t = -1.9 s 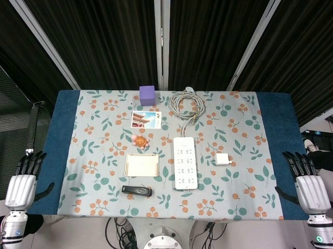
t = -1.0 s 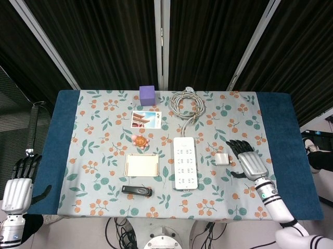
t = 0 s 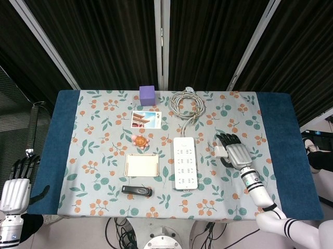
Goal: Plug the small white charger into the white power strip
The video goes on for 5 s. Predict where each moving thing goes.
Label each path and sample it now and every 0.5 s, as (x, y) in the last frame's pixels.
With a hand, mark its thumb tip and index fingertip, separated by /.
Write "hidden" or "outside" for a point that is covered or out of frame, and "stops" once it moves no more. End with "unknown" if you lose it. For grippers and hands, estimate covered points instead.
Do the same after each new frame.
small white charger: (221, 152) (220, 142) (218, 136) (217, 134) (215, 135) (214, 136) hidden hidden (202, 139) (192, 146) (188, 148)
right robot hand: (221, 158)/(216, 135) (223, 146)/(220, 123) (221, 136)/(218, 113) (218, 136)/(212, 115) (218, 140)/(212, 129) (216, 139)/(211, 131) (215, 139)/(209, 131) (213, 139)/(208, 132) (206, 142)/(203, 133) (194, 150)/(193, 141) (189, 151)/(188, 142)

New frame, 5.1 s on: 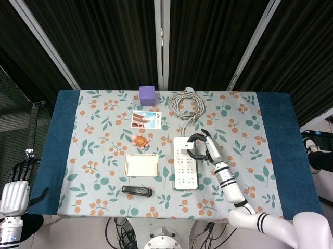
right robot hand: (188, 150)/(188, 142) (184, 151)/(184, 143) (184, 151)/(184, 143) (186, 152)/(186, 143) (188, 152)/(188, 144) (189, 153)/(189, 144) (188, 161)/(188, 139) (183, 156)/(184, 150) (175, 148)/(177, 147) (170, 148)/(172, 147) (173, 147)/(175, 146)

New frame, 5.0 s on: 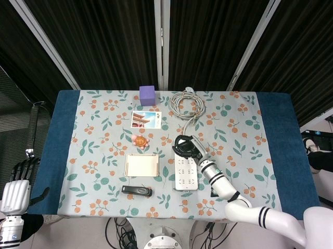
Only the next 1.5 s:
right robot hand: (173, 147)/(175, 146) (173, 149)/(176, 147) (188, 149)/(189, 148) (207, 150)/(208, 149)

